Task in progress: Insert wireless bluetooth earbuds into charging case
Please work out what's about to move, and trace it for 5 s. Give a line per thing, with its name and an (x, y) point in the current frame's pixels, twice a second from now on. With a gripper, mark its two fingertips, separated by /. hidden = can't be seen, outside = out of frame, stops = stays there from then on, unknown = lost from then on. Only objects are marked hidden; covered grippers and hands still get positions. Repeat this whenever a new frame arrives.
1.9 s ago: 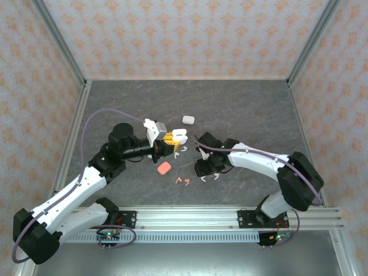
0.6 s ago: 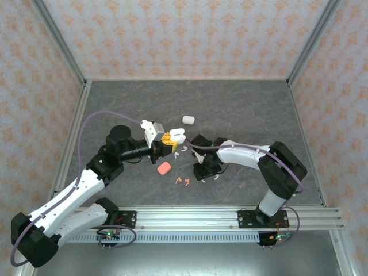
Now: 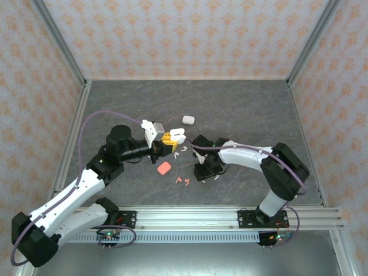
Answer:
white charging case: (178, 136) (178, 136) (178, 136) (178, 136) (179, 136) (180, 135) (182, 134) (185, 134) stops
white earbud: (203, 180) (203, 179) (203, 182) (204, 183) (204, 183) (202, 159) (198, 140) (191, 132) (190, 132) (186, 132) (185, 135)
robot's left gripper: (176, 139)/(178, 142) (176, 139)/(178, 142) (176, 139)/(178, 142) (177, 138)/(178, 142) (177, 139)/(178, 142) (177, 138)/(179, 141) (182, 137)/(183, 140) (184, 136)/(186, 139) stops
robot's right gripper: (198, 179)/(203, 176) (195, 177)/(200, 174) (197, 179)/(201, 176) (198, 181)/(202, 178) (200, 179)/(202, 178) (199, 157)/(201, 156) (199, 129)/(202, 128) (190, 126)/(193, 125) (190, 124)/(192, 124) (185, 126)/(188, 125) (183, 128)/(186, 127)

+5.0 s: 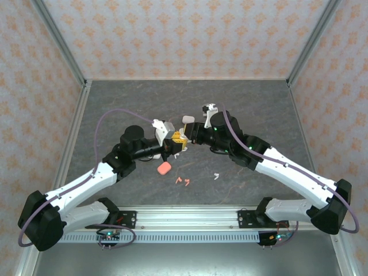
robot's left gripper: (186, 137)/(187, 140) (185, 136)/(187, 139) (185, 137)/(187, 140) (185, 136)/(187, 139) (183, 135)/(184, 138) (181, 135)/(182, 138) (180, 134)/(182, 137) (180, 134)/(182, 137) (180, 134)/(182, 137) (179, 134)/(181, 137) (184, 137)/(185, 140)
robot's right gripper: (183, 128)/(186, 127) (183, 130)/(186, 129) (181, 131)/(184, 130) (180, 132)/(188, 130) (206, 127)/(217, 125) (214, 160)/(224, 161) (209, 171)/(218, 171) (211, 174)/(217, 174) (212, 174)/(217, 174) (210, 150)/(214, 149) (201, 129)/(204, 125)

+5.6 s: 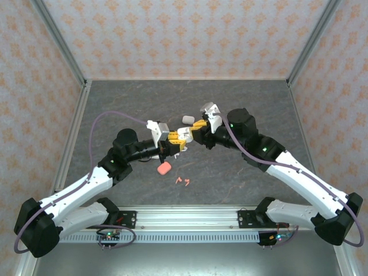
white earbud: (190, 131) (189, 132) (189, 132) (188, 133) (189, 135) (190, 135) (190, 136) (190, 139) stops
robot's right gripper: (189, 130)/(192, 126) (189, 130)/(191, 126) (188, 132)/(191, 127) (189, 133)/(191, 128) (189, 134)/(191, 130) (190, 135)/(193, 131) (191, 134)/(193, 131) (193, 135)/(195, 132) (193, 136)/(195, 132) (192, 138)/(194, 134) (191, 140)/(192, 136)

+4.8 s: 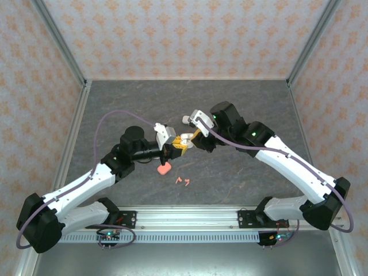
white charging case: (187, 140) (188, 139) (188, 138) (189, 137) (188, 136) (188, 135) (188, 136) (193, 132) (201, 126) (207, 121) (209, 123)
robot's left gripper: (186, 143)/(187, 146) (187, 143)/(188, 146) (187, 142)/(188, 145) (187, 140)/(188, 143) (187, 138)/(188, 141) (186, 138)/(187, 141) (186, 138)/(187, 141) (191, 132)/(193, 134) (203, 117)/(205, 118) (209, 119)/(211, 120) (208, 120)/(212, 121)
robot's right gripper: (191, 140)/(192, 136) (190, 141)/(191, 137) (188, 141)/(191, 133) (197, 131)/(205, 119) (192, 138)/(199, 124) (187, 140)/(189, 128) (193, 145)/(197, 129) (216, 126)/(236, 118) (218, 130)/(238, 128) (219, 133)/(239, 130) (220, 135)/(241, 132)

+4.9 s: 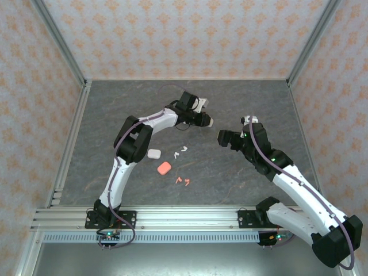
pink charging case: (164, 168) (164, 168) (164, 168) (164, 168) (164, 168) (163, 169) (163, 170) (169, 152) (177, 133) (180, 129) (180, 128)
robot's left gripper: (209, 120)/(212, 121) (204, 119)/(210, 121) (175, 104)/(183, 106) (132, 121)/(148, 119) (122, 137)/(138, 130) (118, 138)/(135, 131) (117, 138)/(134, 131) (122, 133)/(137, 129) (155, 125)/(164, 129) (173, 128)/(179, 131) (180, 130)/(183, 131)
robot's right gripper: (220, 135)/(241, 132) (223, 133)/(244, 131) (217, 131)/(235, 123) (186, 161)/(191, 137) (169, 170)/(163, 152) (168, 174)/(162, 160) (165, 173)/(162, 165) (171, 157)/(170, 149) (181, 135)/(183, 127) stops

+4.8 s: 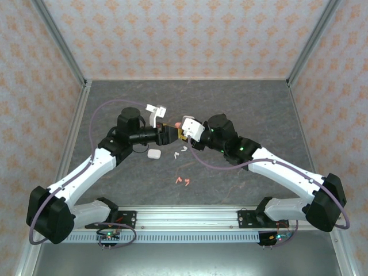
pink charging case: (180, 128) (181, 128) (183, 129) (184, 134) (185, 133) (183, 134) (174, 137) (168, 139) (165, 138) stops
robot's left gripper: (179, 129)/(183, 132) (181, 130)/(183, 131) (180, 132)/(182, 134) (182, 135)/(183, 138) (182, 135)/(184, 138) (183, 136)/(184, 139) (175, 140)/(176, 142) (163, 142)/(165, 145) stops
robot's right gripper: (182, 133)/(184, 125) (182, 137)/(187, 123) (192, 140)/(201, 117) (190, 138)/(199, 118) (190, 131)/(201, 113) (189, 129)/(201, 112) (196, 133)/(208, 122) (183, 171)/(192, 167) (174, 174)/(181, 171) (173, 179)/(177, 177) (176, 180)/(178, 179)

